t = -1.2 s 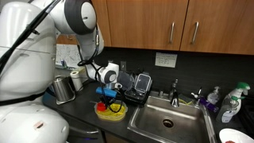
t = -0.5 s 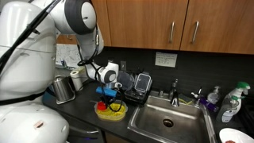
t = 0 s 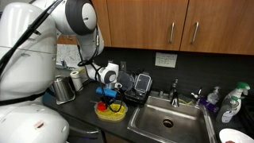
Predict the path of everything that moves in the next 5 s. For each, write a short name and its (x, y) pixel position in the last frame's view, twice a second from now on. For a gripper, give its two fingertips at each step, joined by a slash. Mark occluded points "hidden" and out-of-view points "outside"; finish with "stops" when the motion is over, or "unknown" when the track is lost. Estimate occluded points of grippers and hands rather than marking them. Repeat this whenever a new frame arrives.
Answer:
gripper: (107, 108)/(106, 108) (107, 108)/(106, 108) (107, 108)/(106, 108) (107, 108)/(106, 108) (107, 108)/(106, 108) (107, 108)/(106, 108) (108, 109)/(105, 108) (111, 109)/(103, 106) (111, 109)/(103, 106) (111, 108)/(103, 106) (111, 111)/(101, 107)

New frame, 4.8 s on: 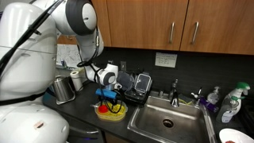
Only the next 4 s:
gripper: (112, 108)/(102, 105) (107, 116)/(97, 112) (103, 119)/(94, 114) (103, 118)/(93, 114) (103, 118)/(93, 114) (102, 120)/(93, 115) (101, 121)/(92, 116) (101, 117)/(93, 113) (101, 113)/(93, 109)

